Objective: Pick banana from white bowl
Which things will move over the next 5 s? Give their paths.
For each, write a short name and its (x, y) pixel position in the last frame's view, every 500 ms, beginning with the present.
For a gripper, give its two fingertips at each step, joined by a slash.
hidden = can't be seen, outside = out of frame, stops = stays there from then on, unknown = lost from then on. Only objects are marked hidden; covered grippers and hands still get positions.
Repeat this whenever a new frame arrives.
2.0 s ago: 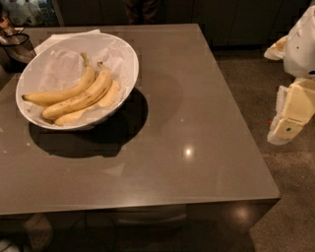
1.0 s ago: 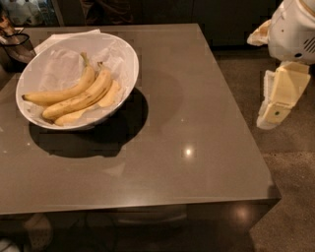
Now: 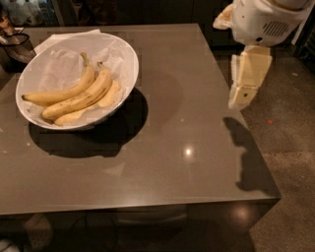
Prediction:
robot gripper: (236, 106)/(217, 25) (208, 91)/(183, 16) (198, 86)/(171, 12) (186, 83)/(157, 10) (165, 75)/(132, 7) (163, 75)/(129, 7) (154, 75)/(119, 9) (144, 80)/(110, 22) (146, 77)/(113, 20) (143, 71)/(114, 19) (127, 65)/(103, 29)

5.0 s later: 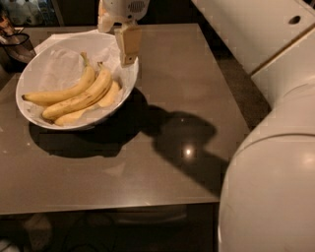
robot gripper: (127, 65)/(103, 29) (119, 66)/(93, 31) (115, 74)/(87, 40) (112, 85)/(88, 56) (112, 90)/(89, 63) (111, 94)/(89, 67) (111, 97)/(89, 70) (108, 101)/(86, 73) (106, 102)/(86, 76) (105, 100)/(88, 79) (103, 99)/(90, 82)

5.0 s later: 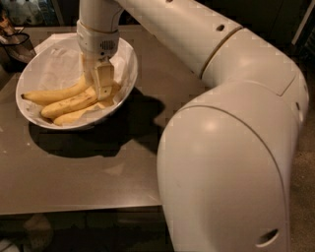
spotted yellow banana: (80, 97) (90, 93) (100, 89) (109, 84) (112, 78) (108, 64) (102, 52) (97, 46) (93, 41) (87, 37) (79, 35)
white bowl of bananas: (77, 81) (82, 80) (86, 79) (89, 79) (92, 78) stops
robot gripper: (103, 99)/(90, 82) (112, 95)/(102, 79) (122, 91)/(114, 76) (129, 86)/(123, 71) (131, 80)/(126, 64) (125, 64)/(119, 48) (119, 50)/(112, 34) (117, 45)/(109, 28) (115, 41)/(106, 23) (113, 37)/(103, 17) (106, 37)/(96, 16)

